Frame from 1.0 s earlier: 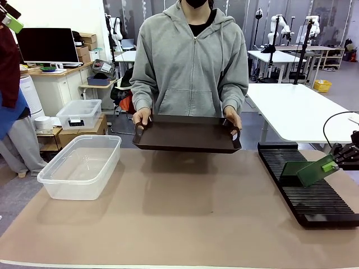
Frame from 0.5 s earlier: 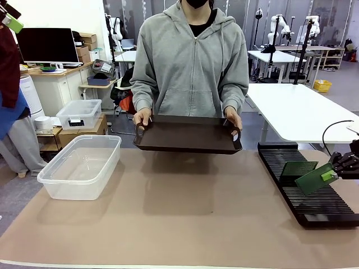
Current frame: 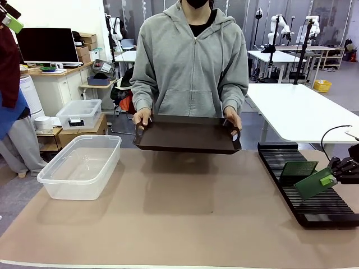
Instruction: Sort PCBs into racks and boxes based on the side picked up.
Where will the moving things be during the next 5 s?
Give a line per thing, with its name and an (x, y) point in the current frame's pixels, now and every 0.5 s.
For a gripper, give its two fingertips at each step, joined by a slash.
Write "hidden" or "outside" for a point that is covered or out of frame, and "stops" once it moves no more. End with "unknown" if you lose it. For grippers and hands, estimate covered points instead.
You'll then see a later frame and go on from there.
green circuit board: (316, 183) (314, 183) (313, 184) (311, 185) (311, 188) stops
robot's right gripper: (321, 182)/(321, 183) (318, 183)/(319, 183) (318, 183)/(318, 183) (317, 184)/(317, 184) (316, 186)/(317, 188) (315, 180)/(324, 189) (317, 176)/(329, 189) (326, 163)/(340, 179) (328, 157)/(342, 173) stops

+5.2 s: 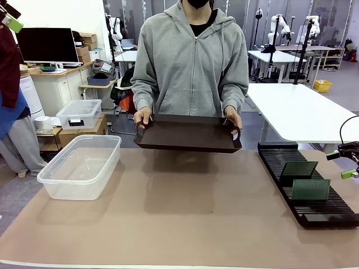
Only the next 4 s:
robot's right gripper: (328, 158)/(341, 175) (334, 125)/(344, 138) (342, 81)/(346, 89) (352, 54)/(356, 60) outside outside outside outside outside

